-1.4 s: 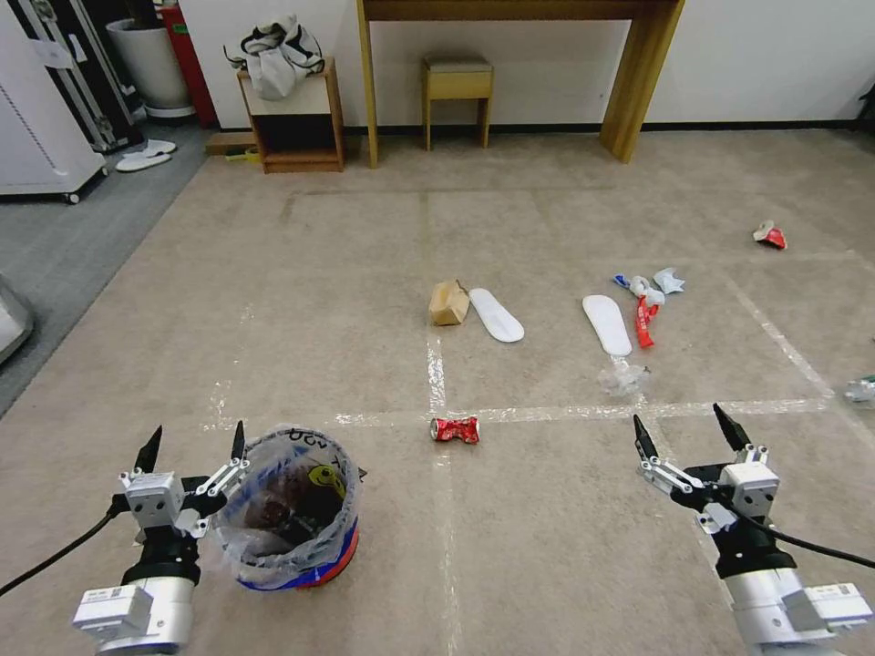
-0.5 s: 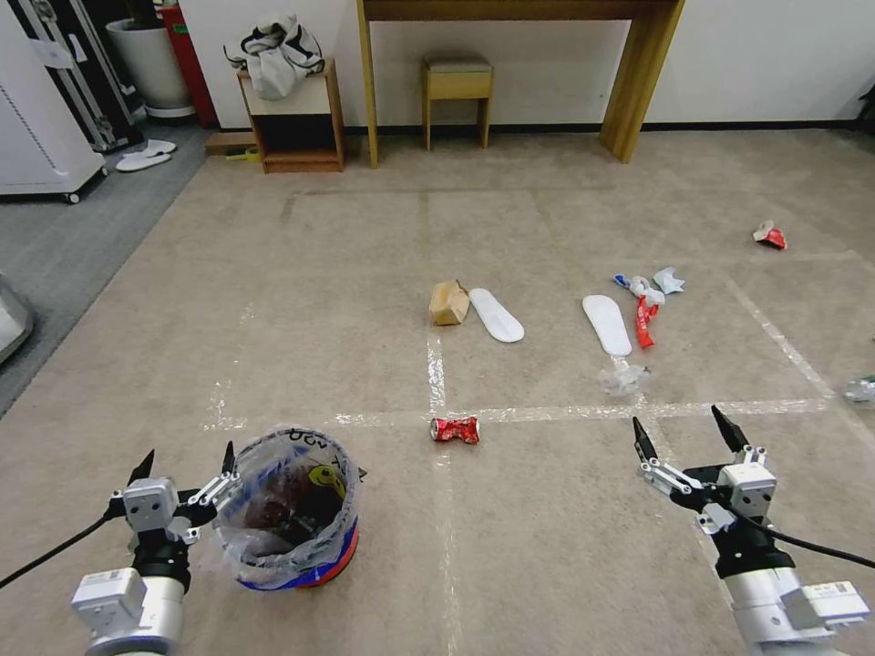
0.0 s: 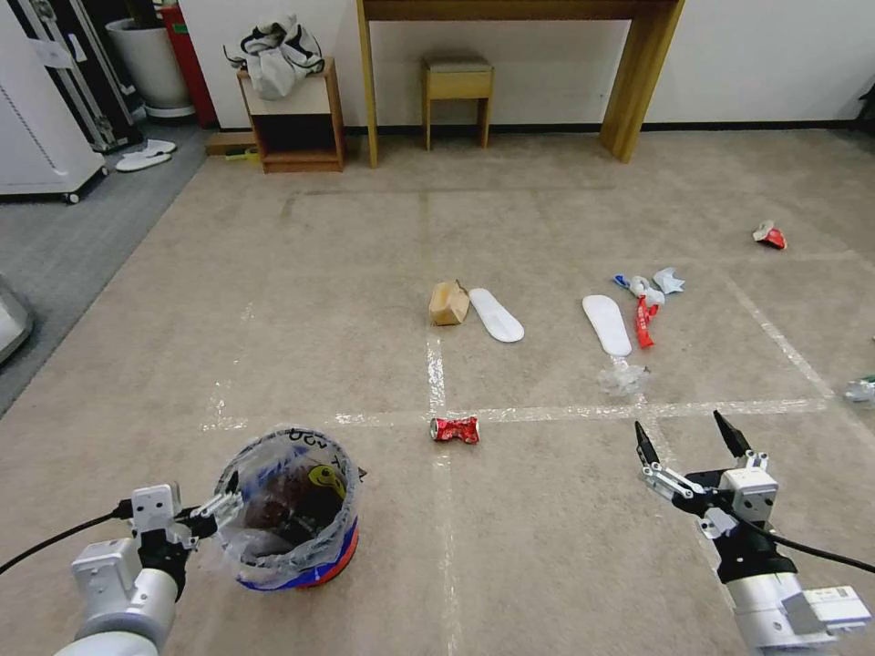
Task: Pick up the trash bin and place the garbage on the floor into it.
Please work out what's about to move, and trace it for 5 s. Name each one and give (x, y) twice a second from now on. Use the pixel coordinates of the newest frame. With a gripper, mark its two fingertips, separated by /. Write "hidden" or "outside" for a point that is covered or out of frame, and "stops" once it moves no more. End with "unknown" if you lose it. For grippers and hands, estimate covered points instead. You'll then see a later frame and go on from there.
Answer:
trash bin with plastic liner: (287, 508) (287, 509) (287, 509) (287, 510) (287, 512) (298, 512) (306, 504) (302, 495) (319, 473) (334, 476) (310, 487)
robot's left gripper: (164, 488)/(238, 474) (176, 524)/(244, 509) (194, 524)/(257, 509) (209, 528)/(270, 508) (218, 531)/(264, 513) (239, 522)/(254, 517) (244, 502)/(249, 501) (242, 473)/(244, 473) (257, 445)/(258, 445) (268, 446)/(269, 446) (236, 456)/(237, 456)
robot's right gripper: (719, 416)/(639, 425) (723, 421)/(643, 429) (724, 427)/(644, 434) (721, 433)/(643, 439) (720, 437)/(643, 443) (720, 438)/(644, 443) (717, 437)/(642, 442) (732, 422)/(652, 427) (724, 431)/(647, 436) (703, 429)/(629, 439) (675, 425)/(605, 438)

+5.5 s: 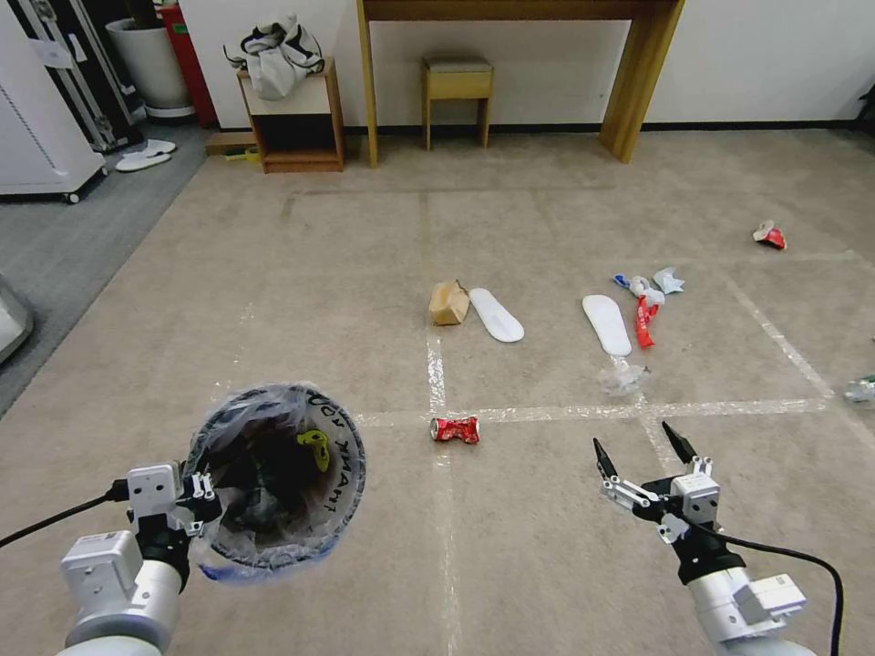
trash bin with plastic liner: (276, 481) (273, 478) (270, 474) (269, 474) (268, 471) (267, 468) (260, 467) stops
crushed red soda can: (455, 429) (455, 429) (455, 438) (456, 480) (459, 532) stops
robot's left gripper: (202, 453)/(203, 453) (197, 451)/(198, 451) (197, 452)/(198, 452) (196, 450)/(197, 450) (196, 449)/(198, 449) (196, 447)/(197, 446) (189, 446)/(191, 446) (180, 444)/(181, 443) (185, 441)/(186, 441) (194, 443)/(196, 442) (193, 444)/(194, 444)
robot's right gripper: (666, 427)/(597, 442) (658, 428)/(590, 444) (648, 431)/(583, 450) (649, 431)/(583, 449) (646, 433)/(580, 452) (638, 434)/(574, 457) (631, 432)/(570, 456) (620, 427)/(569, 460) (625, 428)/(581, 465) (588, 449)/(557, 497) (535, 457)/(507, 501)

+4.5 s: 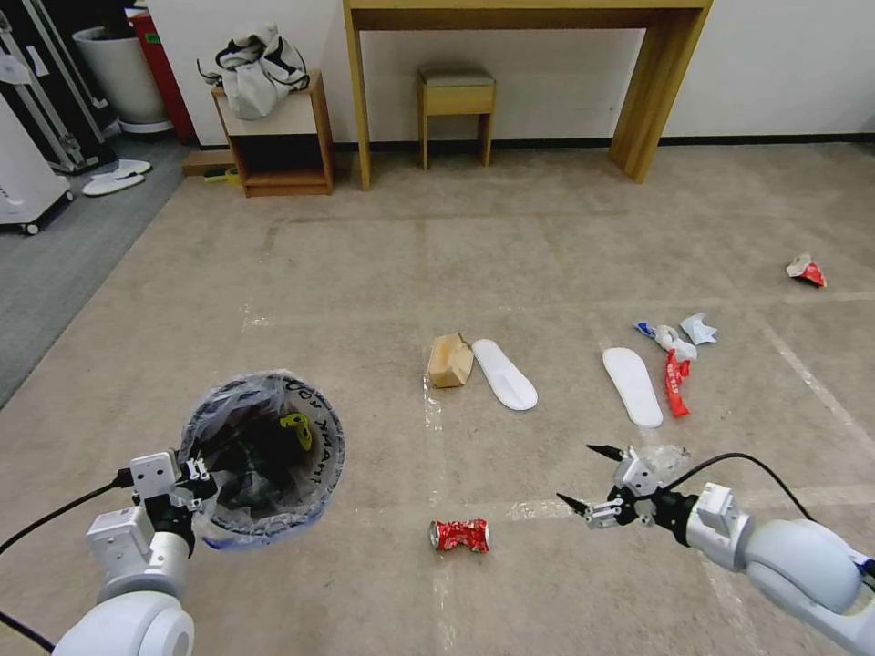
trash bin with plastic liner: (261, 459) (262, 462) (262, 466) (263, 468) (259, 470) (258, 472) (262, 476) (267, 480) (272, 480) (276, 481) (268, 476)
robot's left gripper: (194, 443)/(196, 442) (193, 444)/(194, 444) (194, 453)/(195, 452) (196, 456)/(197, 455) (191, 458)/(192, 457) (192, 460)/(193, 460) (192, 464)/(193, 464) (202, 466)/(203, 466) (209, 466)/(210, 466) stops
robot's right gripper: (588, 449)/(557, 497) (535, 457)/(507, 501) (499, 497)/(474, 543) (476, 507)/(454, 555) (472, 494)/(456, 544) (480, 504)/(467, 551) (478, 512)/(465, 556) (488, 522)/(474, 563) (504, 514)/(490, 554) (502, 510)/(489, 549) (488, 514)/(478, 558)

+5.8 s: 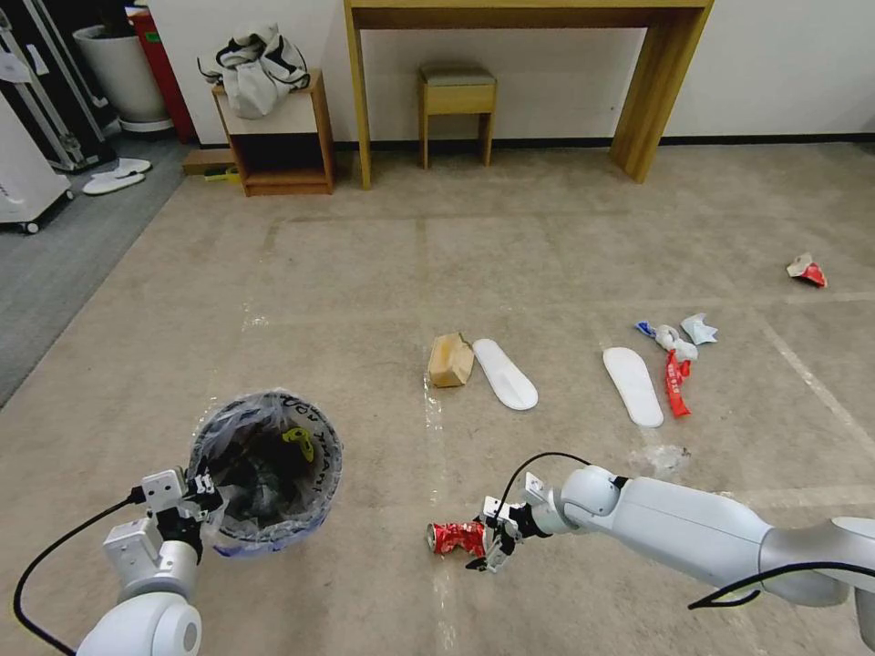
trash bin with plastic liner: (265, 473) (265, 476) (265, 477) (265, 478) (273, 470) (276, 458) (283, 454) (322, 466) (362, 478) (397, 488) (420, 497)
crushed red soda can: (457, 538) (456, 539) (455, 542) (454, 545) (462, 496) (476, 470) (489, 420) (488, 395) (487, 369) (464, 372) (429, 395)
robot's left gripper: (203, 460)/(203, 460) (202, 465)/(203, 464) (200, 466)/(201, 466) (202, 466)/(203, 465) (213, 453)/(214, 453) (218, 441)/(219, 441) (227, 435)/(228, 435) (252, 431)/(253, 431) (298, 438)/(298, 438) (345, 450)/(346, 450) (368, 459)/(368, 459)
robot's right gripper: (477, 520)/(469, 565) (473, 522)/(464, 568) (464, 536)/(460, 557) (461, 533)/(457, 548) (468, 491)/(464, 500) (481, 466)/(477, 474) (495, 409)/(489, 417) (525, 347)/(517, 355) (512, 344)/(503, 355) (467, 367)/(460, 381) (432, 383)/(425, 398)

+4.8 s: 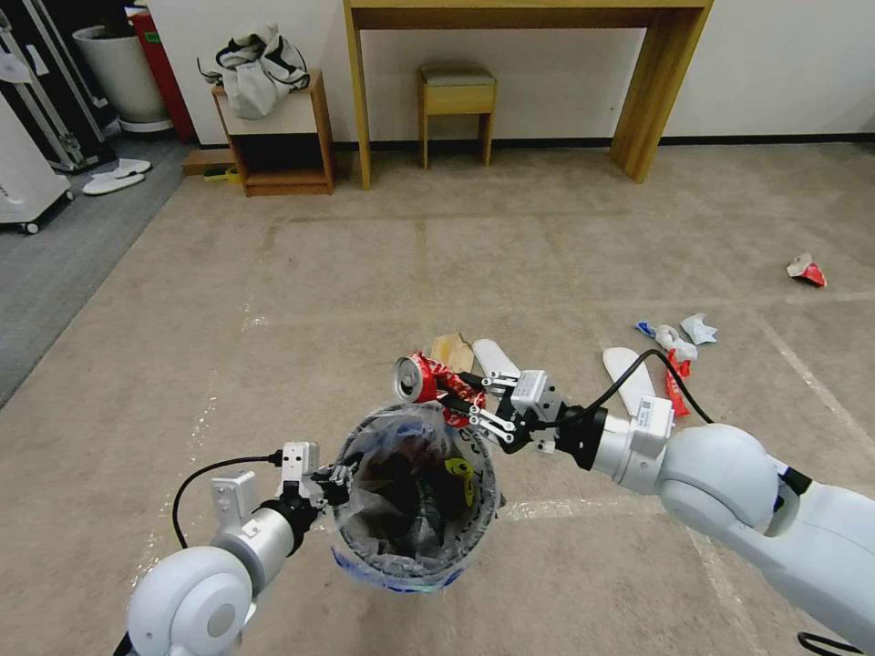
trash bin with plastic liner: (416, 496) (427, 497) (420, 486) (414, 483) (413, 486) (396, 488) (357, 487) (328, 485) (318, 481) (325, 474) (327, 476)
crushed red soda can: (439, 387) (413, 407) (420, 428) (429, 462) (430, 512) (407, 511) (363, 509) (328, 508) (313, 505) (324, 495) (325, 496)
robot's left gripper: (358, 456)/(359, 456) (371, 459)/(371, 459) (362, 453)/(363, 453) (360, 453)/(361, 453) (360, 457)/(360, 457) (352, 461)/(353, 461) (299, 463)/(300, 463) (269, 472)/(269, 472) (260, 462)/(260, 462) (266, 457)/(267, 457) (268, 458)/(268, 458)
robot's right gripper: (444, 379)/(437, 393) (417, 399)/(411, 413) (427, 416)/(421, 431) (443, 419)/(426, 459) (450, 410)/(423, 483) (487, 377)/(455, 449) (549, 353)/(504, 414) (589, 375)/(536, 408) (588, 409)/(534, 435) (580, 426)/(525, 452) (577, 429)/(524, 457)

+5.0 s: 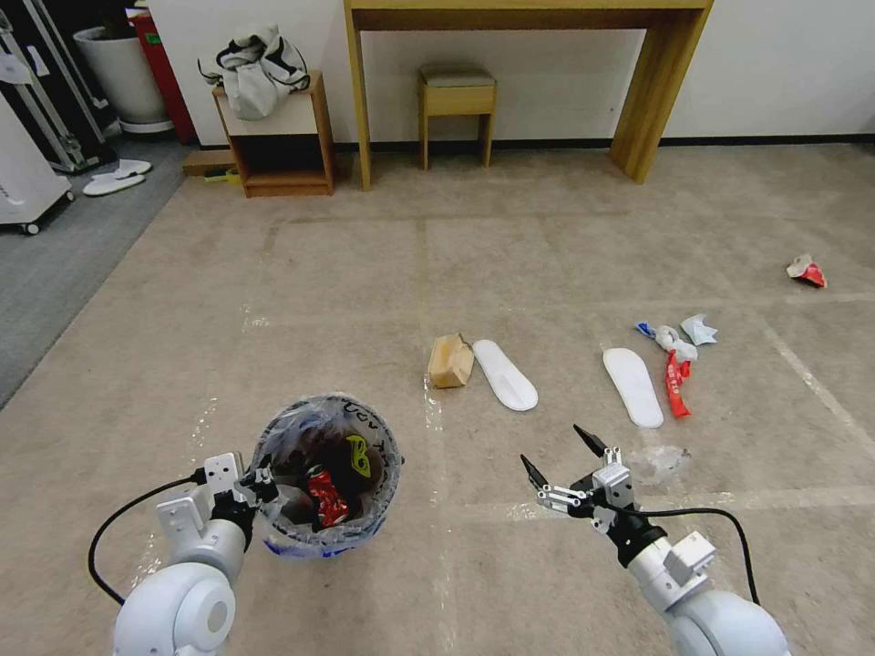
trash bin with plastic liner: (327, 476) (325, 477) (328, 479) (327, 479) (315, 477) (296, 474) (282, 469) (276, 465) (270, 460) stops
crushed red soda can: (325, 496) (324, 497) (327, 501) (326, 499) (314, 498) (296, 496) (284, 491) (281, 487) stops
robot's left gripper: (268, 458)/(268, 458) (266, 460)/(266, 460) (268, 462)/(269, 462) (268, 462)/(269, 462) (264, 460)/(265, 460) (243, 461)/(244, 461) (223, 456)/(224, 456) (219, 454)/(219, 454) (210, 451)/(211, 451) stops
robot's right gripper: (577, 429)/(524, 457) (577, 421)/(525, 449) (579, 424)/(526, 452) (578, 423)/(526, 452) (577, 423)/(526, 452) (570, 404)/(525, 433) (528, 427)/(489, 449) (507, 477)/(461, 477) (500, 488)/(453, 488) (495, 489)/(450, 486) (485, 490)/(440, 486)

